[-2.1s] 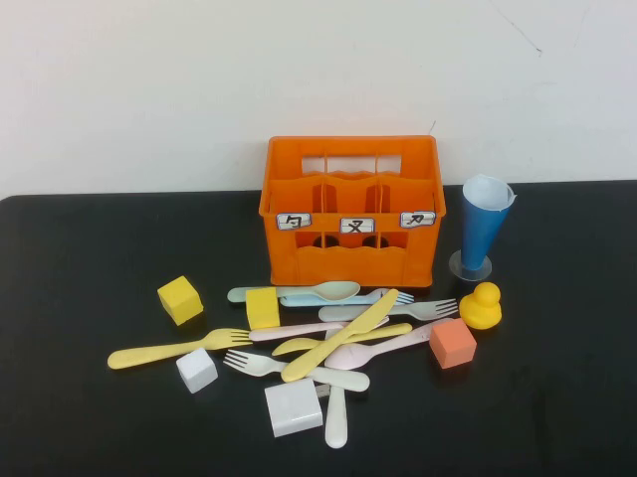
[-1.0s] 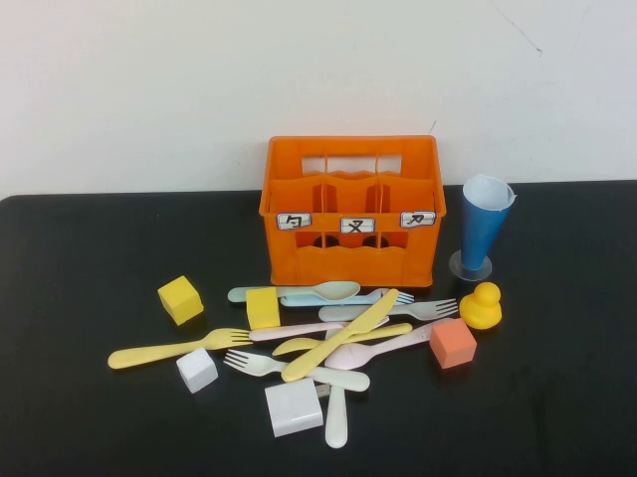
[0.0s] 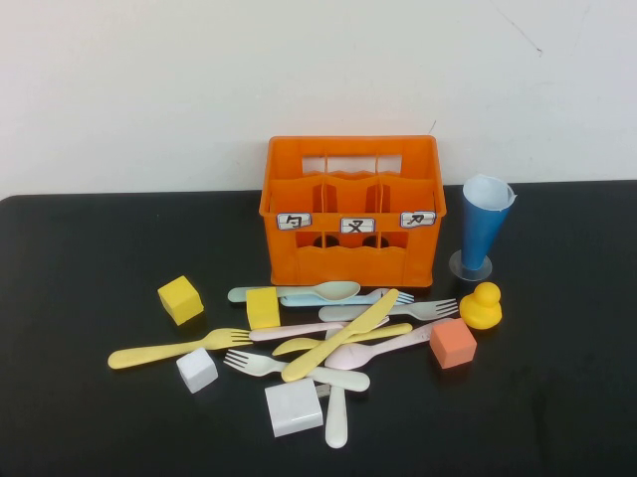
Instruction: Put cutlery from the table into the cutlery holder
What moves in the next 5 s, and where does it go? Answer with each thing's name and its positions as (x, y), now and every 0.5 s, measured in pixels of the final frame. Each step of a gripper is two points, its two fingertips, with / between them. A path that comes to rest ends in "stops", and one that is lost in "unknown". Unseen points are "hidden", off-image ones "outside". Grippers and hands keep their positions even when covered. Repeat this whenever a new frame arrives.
yellow plastic fork: (181, 349) (181, 349) (181, 349) (181, 349) (181, 349) (181, 349) (181, 349) (187, 346) (194, 342) (231, 234) (308, 112)
robot's left gripper: outside outside (12, 369)/(12, 369) (89, 305)/(89, 305) (98, 289)/(114, 305) (159, 313)/(167, 338) (168, 341)/(174, 365) (174, 345)/(178, 359) (190, 340)/(192, 351) (223, 239)/(230, 250) (306, 112)/(315, 119)

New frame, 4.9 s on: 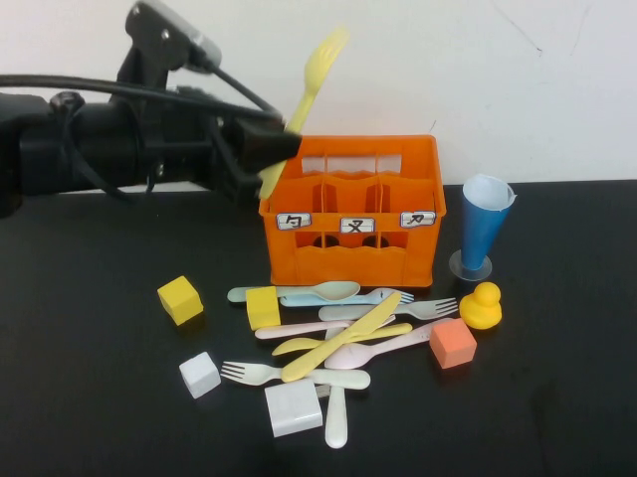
yellow plastic fork: (304, 109) (324, 121) (339, 142) (387, 172) (394, 189) (401, 207) (404, 213) (391, 172) (379, 130) (369, 142) (361, 191)
robot's left gripper: (298, 132)/(308, 139) (320, 142)/(328, 150) (326, 159)/(334, 168) (387, 162)/(395, 173) (391, 146)/(399, 157) (417, 235)/(419, 251) (347, 212)/(355, 225) (316, 70)/(330, 73) (364, 121)/(376, 124) (360, 158)/(372, 162) (346, 140)/(374, 150)

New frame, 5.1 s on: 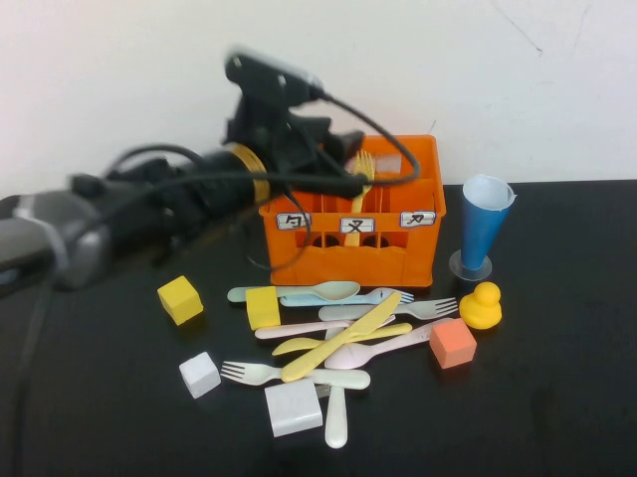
yellow plastic fork: (359, 201) (369, 200) stops
yellow plastic knife: (341, 338) (341, 338) (341, 338) (341, 338) (341, 337) (349, 341) (344, 284) (328, 183) (316, 115) (311, 98) (386, 102)
robot's left gripper: (333, 127)/(360, 136) (222, 165)/(223, 165) (275, 352)/(283, 366) (330, 328)/(353, 350) (339, 332)/(360, 353) (348, 345)/(355, 351) (386, 287)/(394, 294) (364, 193)/(374, 199) (264, 125)/(275, 127) (269, 126)/(278, 127) (407, 113)/(417, 115)

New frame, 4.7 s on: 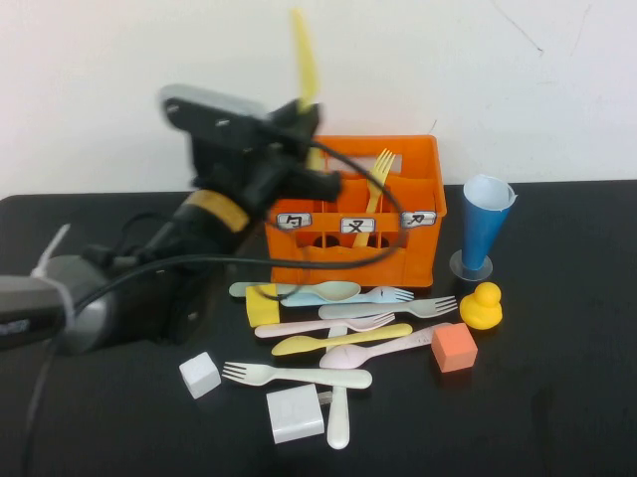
yellow plastic knife: (309, 91) (437, 109) (424, 155) (404, 189) (394, 199) stops
white plastic fork: (298, 376) (298, 376) (298, 376) (298, 376) (298, 376) (298, 376) (298, 376) (298, 380) (298, 385) (307, 316) (258, 142)
white USB charger: (297, 412) (297, 412) (297, 412) (297, 412) (297, 412) (297, 412) (297, 412) (295, 420) (294, 428) stops
robot's left gripper: (315, 110)/(325, 112) (432, 127)/(442, 130) (427, 158)/(436, 161) (413, 136)/(447, 146) (310, 207)/(311, 207) (328, 377)/(332, 387) (299, 338)/(307, 365) (299, 356)/(305, 382) (299, 385)/(298, 402) (303, 317)/(305, 327) (260, 158)/(270, 160)

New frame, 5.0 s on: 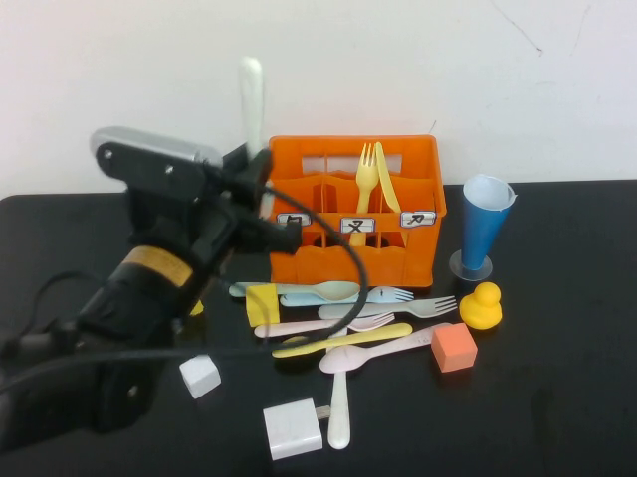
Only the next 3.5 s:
white plastic fork: (258, 142) (343, 103) (342, 191) (341, 228) stops
robot's left gripper: (260, 158)/(270, 160) (346, 113)/(355, 114) (346, 150)/(371, 153) (313, 100)/(314, 101) (213, 212)/(214, 212) (71, 320)/(71, 320) outside outside

